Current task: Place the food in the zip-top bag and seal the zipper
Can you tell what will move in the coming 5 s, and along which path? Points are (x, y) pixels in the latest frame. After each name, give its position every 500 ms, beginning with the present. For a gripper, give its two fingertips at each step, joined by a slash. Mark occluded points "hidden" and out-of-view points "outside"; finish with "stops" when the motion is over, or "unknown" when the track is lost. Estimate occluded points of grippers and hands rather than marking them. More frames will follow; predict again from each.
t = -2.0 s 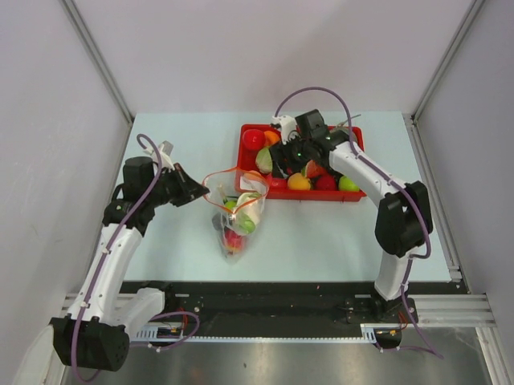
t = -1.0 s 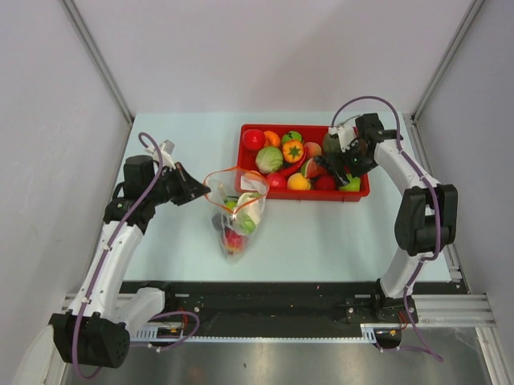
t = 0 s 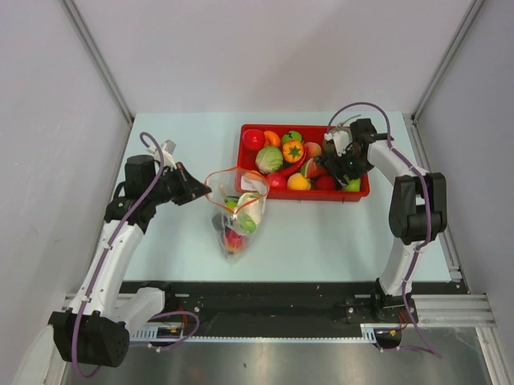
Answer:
clear zip-top bag with orange zipper: (238, 211) (239, 211) (239, 211) (240, 211) (243, 210) (254, 206) (259, 217) (251, 227) (247, 227) (244, 228) (243, 228)
green apple: (349, 184) (341, 153) (281, 162) (236, 185) (235, 195) (240, 202) (243, 219) (233, 232) (229, 230) (230, 231) hidden
left gripper: (211, 189)/(210, 192) (214, 189)/(213, 192) (215, 189)/(214, 192) (215, 189)/(215, 192) (218, 191)/(217, 194) (232, 205)/(231, 207) (241, 213)/(240, 216) (246, 224)/(243, 232) (249, 226)/(244, 244) (263, 235)/(257, 248) (267, 233)/(264, 243)
right gripper: (340, 188)/(354, 179) (332, 160)/(349, 154) (276, 170)/(295, 170) (238, 184)/(259, 187) (260, 169)/(275, 174) (267, 170)/(274, 173) (260, 189)/(263, 190) (253, 203)/(256, 204) (244, 203)/(247, 204) (235, 208)/(238, 209) (248, 192)/(256, 195)

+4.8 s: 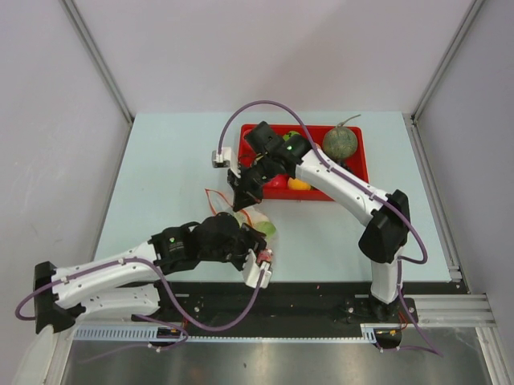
clear zip-top bag with orange zipper: (243, 228) (242, 227) (242, 225) (244, 227) (246, 229) (251, 227) (255, 229) (257, 231) (258, 234) (259, 235) (262, 233)
green apple: hidden hidden (236, 238) (236, 240) (236, 241) (239, 243) (241, 243) (242, 242) (243, 242) (244, 243) (252, 245)
left gripper: (266, 236)/(263, 247) (268, 229)/(266, 238) (263, 217)/(265, 225) (260, 212)/(263, 219) (260, 213)/(263, 218) (256, 207)/(261, 223) (268, 208)/(273, 226) (277, 210)/(282, 226) (281, 212)/(284, 224) (283, 214)/(284, 219) (276, 212)/(276, 216)
right gripper: (234, 209)/(237, 210) (266, 168)/(282, 175) (289, 171)/(294, 189) (283, 199)/(282, 219) (271, 211)/(271, 220) (270, 210)/(271, 214) (277, 212)/(278, 215) (282, 214)/(282, 217) (284, 215)/(284, 218) (284, 215)/(285, 218) (288, 211)/(289, 214)

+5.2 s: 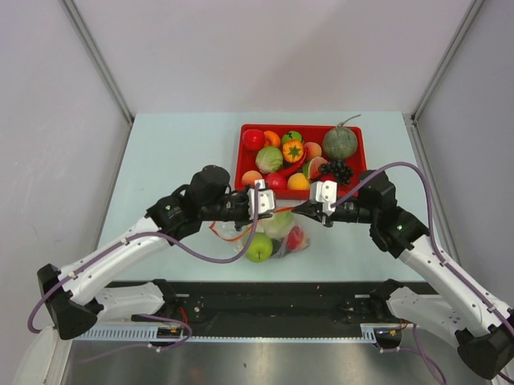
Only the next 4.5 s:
clear zip-top bag with orange zipper: (265, 233) (267, 232) (265, 235) (265, 237) (267, 237) (266, 238) (270, 247) (278, 233) stops
green apple: (258, 247) (256, 243) (256, 248) (255, 250) (256, 248) (256, 248) (258, 252) (270, 221) stops
left gripper: (271, 211)/(271, 215) (265, 210)/(265, 214) (272, 214)/(272, 218) (260, 216)/(260, 220) (234, 218)/(234, 221) (222, 220)/(222, 223) (225, 216)/(224, 221) (241, 187)/(236, 202) (208, 162)/(219, 188) (201, 158)/(211, 188)
right gripper: (292, 209)/(292, 212) (306, 196)/(300, 217) (286, 204)/(285, 228) (284, 214)/(285, 224) (293, 219)/(293, 223) (298, 225)/(298, 228) (300, 221)/(300, 224) (305, 199)/(305, 207) (328, 174)/(340, 200) (377, 158)/(373, 192)

